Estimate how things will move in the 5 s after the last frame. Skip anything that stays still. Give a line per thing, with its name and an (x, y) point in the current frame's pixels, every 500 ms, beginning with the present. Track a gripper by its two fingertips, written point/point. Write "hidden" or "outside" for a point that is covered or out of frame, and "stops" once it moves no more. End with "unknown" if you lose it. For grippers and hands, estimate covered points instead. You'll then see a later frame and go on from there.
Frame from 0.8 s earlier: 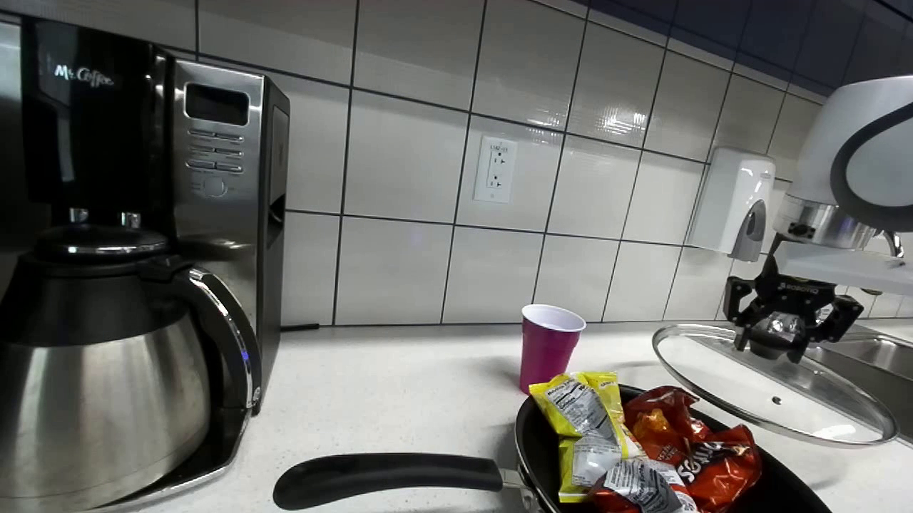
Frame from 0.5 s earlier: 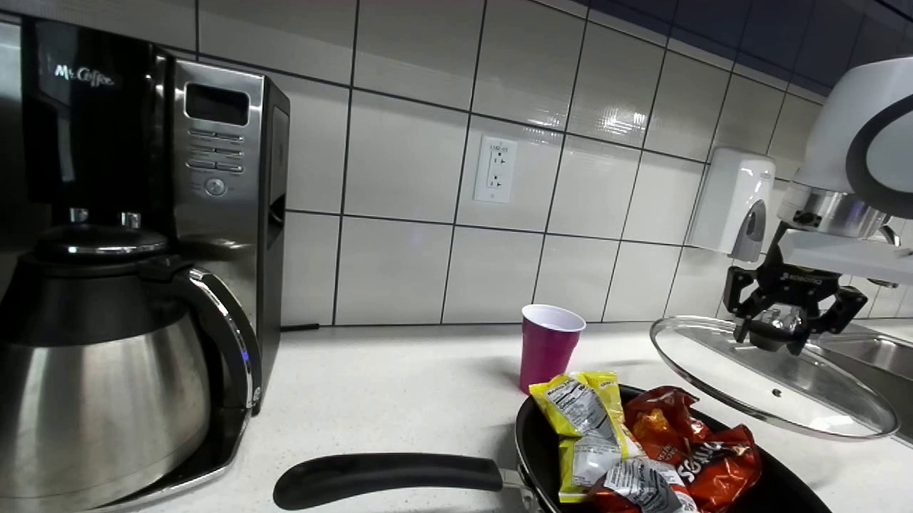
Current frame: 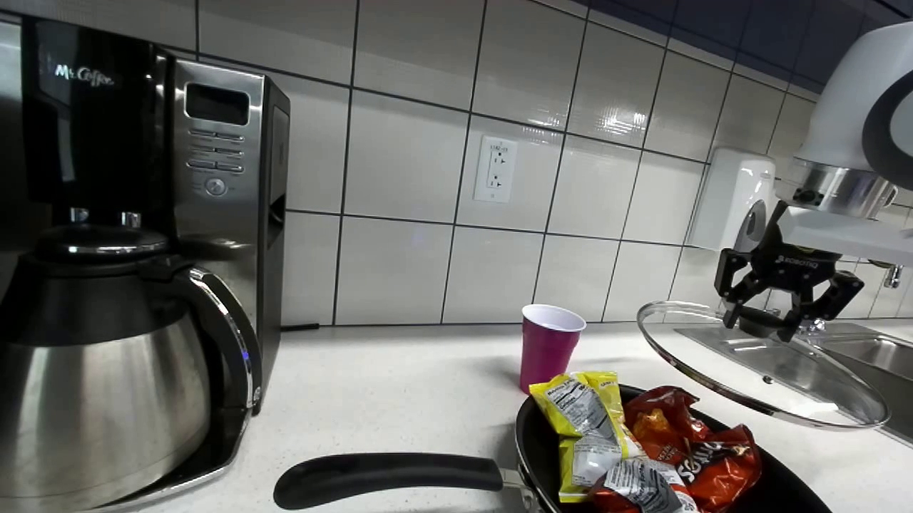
glass lid with black knob: (762, 363) (752, 367) (735, 377) (715, 393) (699, 413) (682, 432) (669, 450) (666, 453) (666, 454) (667, 458) (667, 462)
gripper: (778, 337)/(730, 327) (769, 336)/(718, 325) (748, 341)/(695, 330) (727, 350)/(672, 341) (711, 362)/(653, 355) (694, 382)/(635, 378) (680, 402)/(621, 399) (678, 407)/(619, 405) (680, 409)/(620, 406) (692, 420)/(631, 418) (696, 423)/(635, 420)

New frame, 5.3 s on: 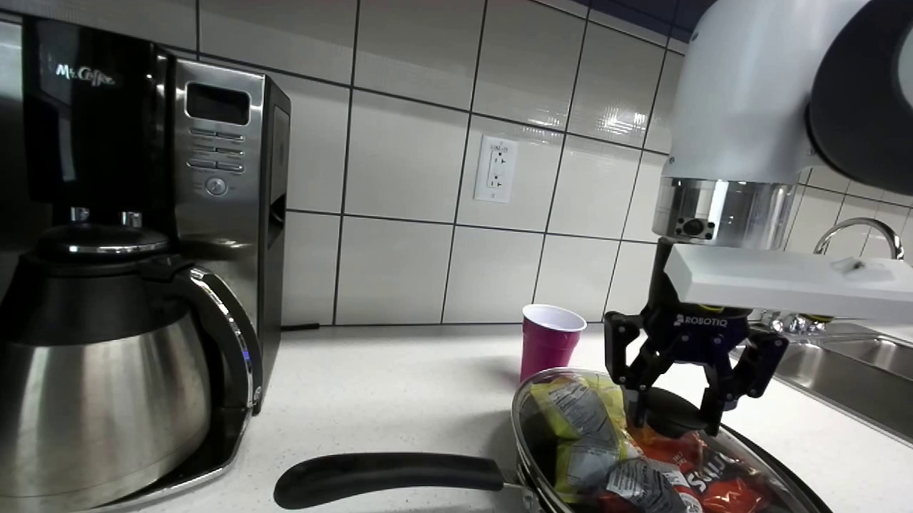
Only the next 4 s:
glass lid with black knob: (668, 465) (675, 468) (684, 471) (692, 472) stops
black frying pan: (628, 469) (634, 471) (641, 472) stops
yellow snack bag: (585, 435) (591, 438) (598, 440) stops
red chip bag: (683, 472) (691, 475) (700, 478) (709, 480) stops
gripper: (699, 426)/(637, 421) (709, 431)/(645, 426) (717, 433)/(651, 429) (739, 439)/(661, 435) (761, 435)/(659, 432) (750, 392)/(650, 386) (750, 348)/(650, 339) (751, 317)/(650, 305) (751, 316)/(651, 304)

